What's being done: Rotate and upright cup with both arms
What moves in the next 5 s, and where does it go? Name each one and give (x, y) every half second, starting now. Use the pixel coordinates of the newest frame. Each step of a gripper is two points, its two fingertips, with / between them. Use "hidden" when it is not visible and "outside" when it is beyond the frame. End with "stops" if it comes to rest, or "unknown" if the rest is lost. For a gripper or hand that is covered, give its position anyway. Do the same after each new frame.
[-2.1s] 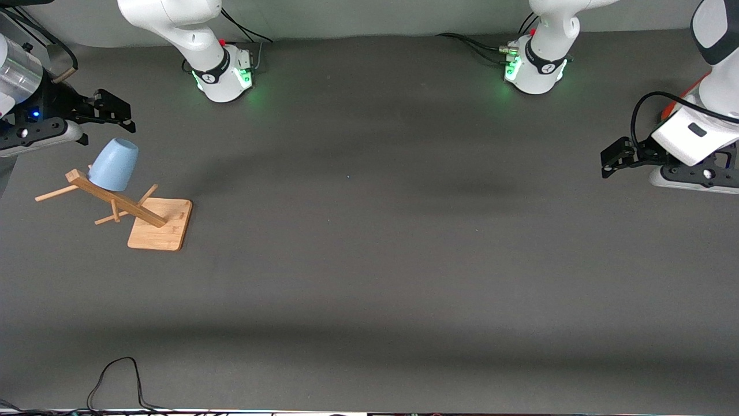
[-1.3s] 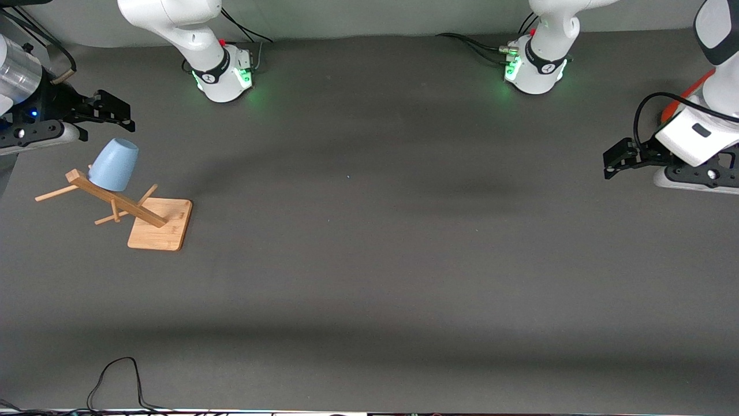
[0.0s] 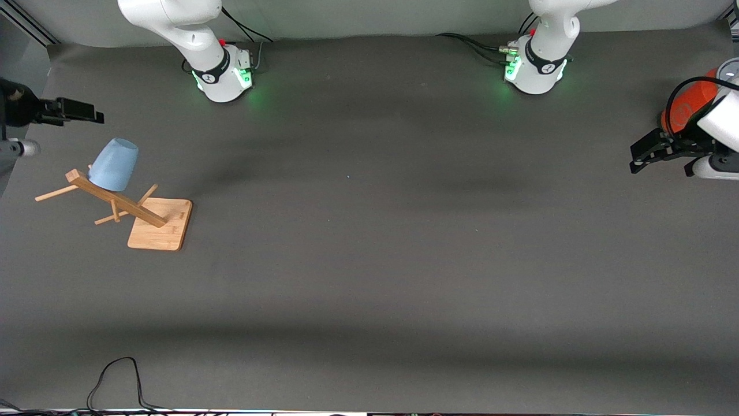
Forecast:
light blue cup: (113, 164) (113, 164) (113, 164) (114, 165) (114, 165) (116, 166) (116, 165) (110, 158) (110, 147) (120, 139) (153, 140)
robot's right gripper: (66, 122)/(103, 119) (91, 134)/(121, 136) (102, 141)/(131, 145) (106, 148)/(134, 153) (113, 152)/(138, 158) (117, 152)/(139, 159) (121, 150)/(142, 159) (115, 140)/(136, 150) (116, 128)/(135, 139) (124, 120)/(142, 133) (145, 114)/(163, 128)

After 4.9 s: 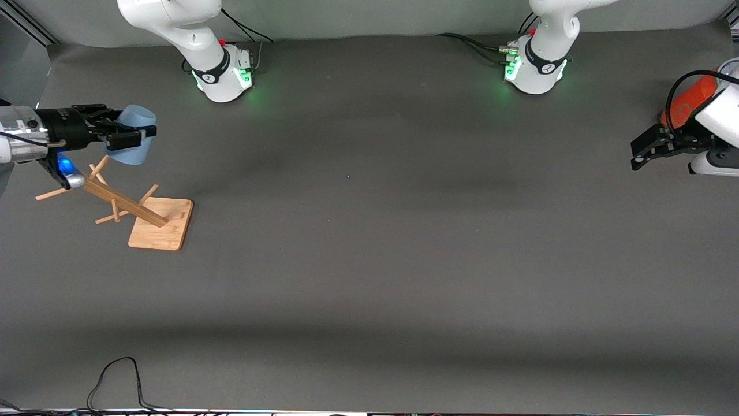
light blue cup: (132, 135) (207, 154) (282, 173) (343, 189) (382, 201) (400, 208) (406, 209) (403, 208) (400, 208) stops
robot's left gripper: (635, 166)/(688, 170) (643, 169)/(695, 171) (647, 174)/(699, 176) (640, 180)/(690, 182) (638, 181)/(689, 184) (612, 198)/(655, 196) (568, 210)/(602, 195) (508, 227)/(528, 198) (430, 225)/(448, 197) (397, 228)/(411, 200) (400, 215)/(407, 200)
robot's right gripper: (137, 115)/(155, 129) (180, 125)/(201, 136) (261, 155)/(286, 163) (352, 179)/(379, 182) (388, 190)/(413, 190) (387, 201)/(410, 199) (388, 201)/(416, 198) (361, 193)/(394, 190) (269, 191)/(310, 186) (188, 172)/(233, 168) (122, 160)/(164, 155)

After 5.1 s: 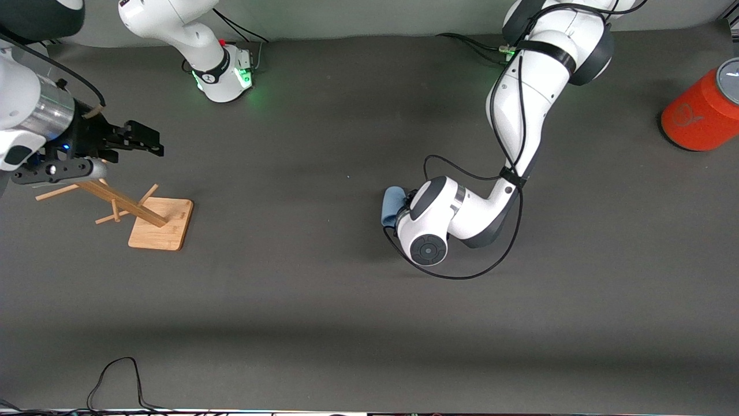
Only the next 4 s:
light blue cup: (395, 208) (397, 218) (392, 234) stops
robot's left gripper: (401, 212)/(407, 199) (402, 205)/(403, 203) (395, 223)/(395, 221) (389, 226)/(388, 217) (396, 226)/(397, 195) (438, 227)/(452, 192) (443, 227)/(458, 191) (450, 225)/(468, 191) (463, 224)/(485, 190)
robot's right gripper: (119, 158)/(161, 152) (113, 169)/(153, 162) (113, 165)/(154, 157) (103, 161)/(143, 154) stops

